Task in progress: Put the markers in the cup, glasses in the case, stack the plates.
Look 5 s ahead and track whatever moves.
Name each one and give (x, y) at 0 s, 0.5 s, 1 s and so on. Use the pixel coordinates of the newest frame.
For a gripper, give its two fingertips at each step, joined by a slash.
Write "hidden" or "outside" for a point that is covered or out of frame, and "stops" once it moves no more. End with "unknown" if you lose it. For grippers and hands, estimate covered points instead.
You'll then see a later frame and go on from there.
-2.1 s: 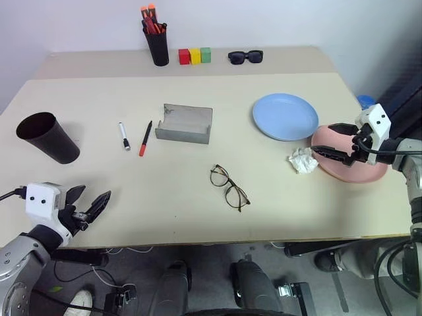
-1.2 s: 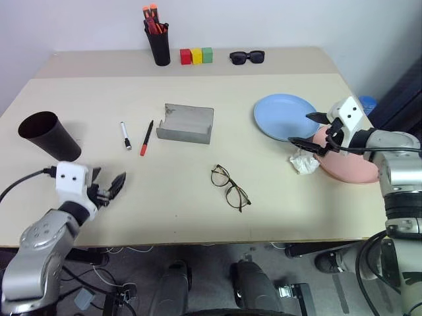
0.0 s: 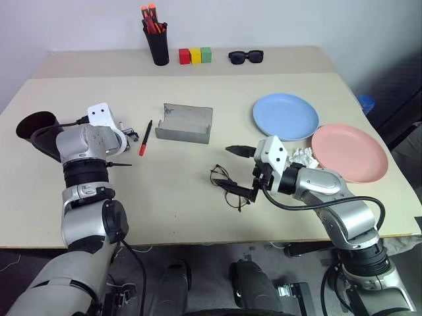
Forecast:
white marker with black cap: (125, 136) (111, 104) (102, 80) hidden hidden hidden hidden hidden hidden hidden hidden
black marker with red cap: (146, 138) (146, 138) (146, 138) (146, 138) (146, 138) (146, 138) (146, 138) (146, 138) (136, 128) (18, 68) (10, 92)
left gripper: (119, 136)/(129, 135) (110, 109)/(116, 108) (76, 89)/(82, 88) (14, 92)/(18, 90) (17, 92)/(37, 85) (19, 89)/(57, 78) (104, 135)/(132, 132) (134, 140)/(148, 142) (133, 131)/(138, 131) (22, 80)/(28, 78) (14, 102)/(19, 99)
right gripper: (225, 148)/(212, 179) (223, 148)/(209, 179) (218, 142)/(204, 173) (212, 127)/(196, 158) (211, 126)/(195, 157) (211, 126)/(195, 157) (226, 122)/(209, 152) (227, 128)/(212, 159) (227, 132)/(212, 162) (218, 128)/(202, 158) (210, 126)/(194, 158)

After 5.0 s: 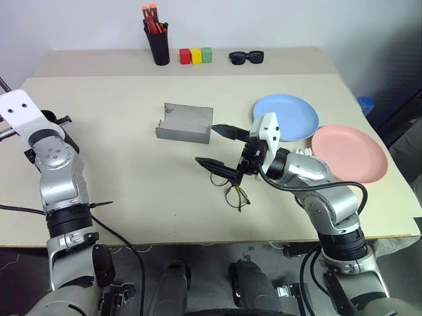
gray glasses case: (185, 124) (185, 124) (185, 124) (184, 124) (180, 128) (178, 148) (174, 157) stops
round-framed eyeglasses: (229, 188) (229, 188) (229, 188) (229, 188) (229, 188) (229, 188) (229, 188) (229, 188) (229, 187) (223, 176) (199, 143)
left gripper: (14, 102)/(19, 99) (4, 116)/(32, 99) (116, 96)/(147, 98) (171, 122)/(180, 135) (175, 142)/(177, 145) (171, 161)/(173, 165) (166, 164)/(168, 176) (166, 168)/(169, 194) (160, 188)/(167, 214) (151, 186)/(161, 210) (125, 183)/(142, 199)
right gripper: (210, 126)/(194, 158) (210, 126)/(195, 158) (240, 140)/(229, 173) (265, 157)/(256, 189) (268, 156)/(257, 187) (265, 153)/(253, 183) (253, 160)/(241, 185) (242, 167)/(227, 188) (234, 172)/(220, 188) (227, 169)/(223, 172) (204, 136)/(201, 139)

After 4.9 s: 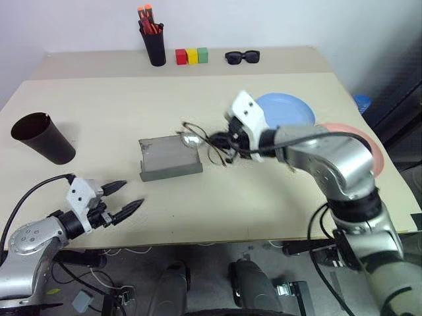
round-framed eyeglasses: (204, 143) (175, 143) (179, 159) (178, 161) stops
left gripper: (128, 182)/(144, 199) (113, 188)/(133, 202) (113, 179)/(134, 194) (119, 169)/(140, 184) (121, 167)/(141, 182) (121, 168)/(142, 182) (125, 177)/(143, 192) (119, 184)/(138, 199) (115, 165)/(132, 174) (137, 148)/(143, 151) (161, 148)/(164, 151)
right gripper: (210, 136)/(207, 140) (180, 135)/(177, 138) (181, 151)/(179, 155) (180, 152)/(177, 155) (180, 153)/(175, 158) (180, 155)/(175, 163) (175, 149)/(173, 166) (171, 153)/(168, 167) (173, 140)/(169, 159) (200, 136)/(195, 156) (227, 135)/(220, 154)

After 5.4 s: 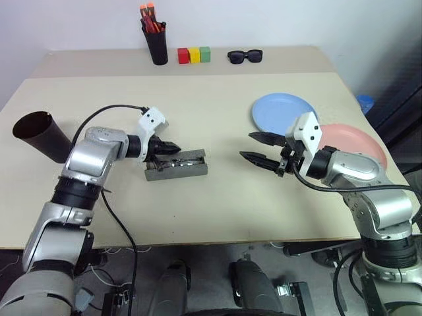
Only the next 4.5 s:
blue plate: (286, 117) (286, 117) (286, 117) (296, 99) (338, 134) (361, 158) stops
crumpled white tissue: hidden (303, 160) (303, 160) (303, 160) (303, 160) (303, 160) (305, 160) (328, 139) (341, 160) hidden
left gripper: (180, 147)/(181, 150) (180, 142)/(182, 145) (173, 151)/(174, 154) (175, 155)/(176, 157) (191, 162)/(192, 164) (199, 167)/(200, 170) (204, 170)/(204, 172) (205, 173)/(206, 175) (193, 171)/(194, 174) (127, 157)/(130, 159)
right gripper: (248, 134)/(239, 152) (280, 127)/(270, 140) (282, 131)/(277, 139) (284, 124)/(280, 129) (325, 150)/(321, 158) (334, 159)/(326, 174) (305, 159)/(301, 167) (328, 137)/(325, 141) (338, 139)/(327, 153) (301, 118)/(287, 134)

